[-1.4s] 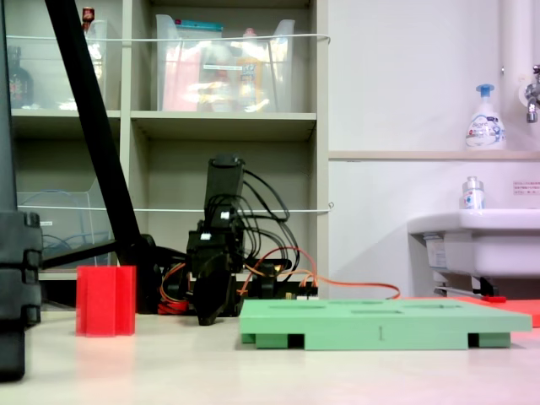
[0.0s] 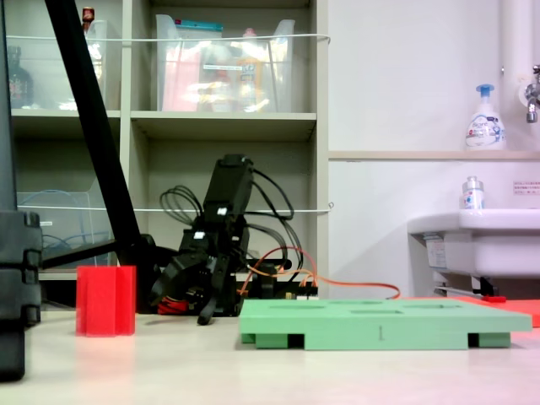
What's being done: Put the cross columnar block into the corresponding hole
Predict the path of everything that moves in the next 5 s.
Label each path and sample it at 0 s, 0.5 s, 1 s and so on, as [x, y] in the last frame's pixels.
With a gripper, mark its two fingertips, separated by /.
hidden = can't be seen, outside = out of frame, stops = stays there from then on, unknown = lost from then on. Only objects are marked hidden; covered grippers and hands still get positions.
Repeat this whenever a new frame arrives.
red cross-shaped block: [105, 301] [105, 301] [105, 301] [105, 301] [107, 301] [113, 299] [122, 293] [201, 260] [288, 242] [363, 253] [421, 260]
gripper: [196, 361]/[209, 342] [194, 277]/[202, 274] [174, 242]/[187, 239] [162, 256]/[173, 264] [162, 268]/[172, 286] [164, 281]/[170, 297] [168, 268]/[172, 280] [184, 239]/[205, 238] [252, 227]/[308, 226] [307, 245]/[362, 243] [365, 260]/[418, 254]

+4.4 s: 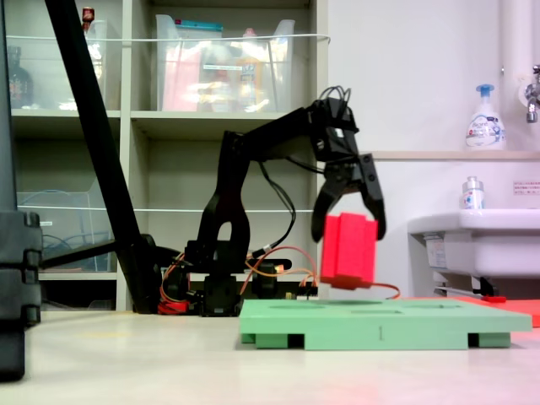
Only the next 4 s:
red cross-shaped block: [348, 251] [419, 259] [425, 264] [431, 279] [434, 294] [435, 301] stops
gripper: [290, 245]/[345, 245] [360, 257]/[413, 252] [369, 263]/[422, 258] [376, 283]/[429, 278] [386, 297]/[441, 289] [360, 258]/[446, 242] [259, 134]/[308, 73] [215, 215]/[220, 168] [224, 350]/[230, 319]

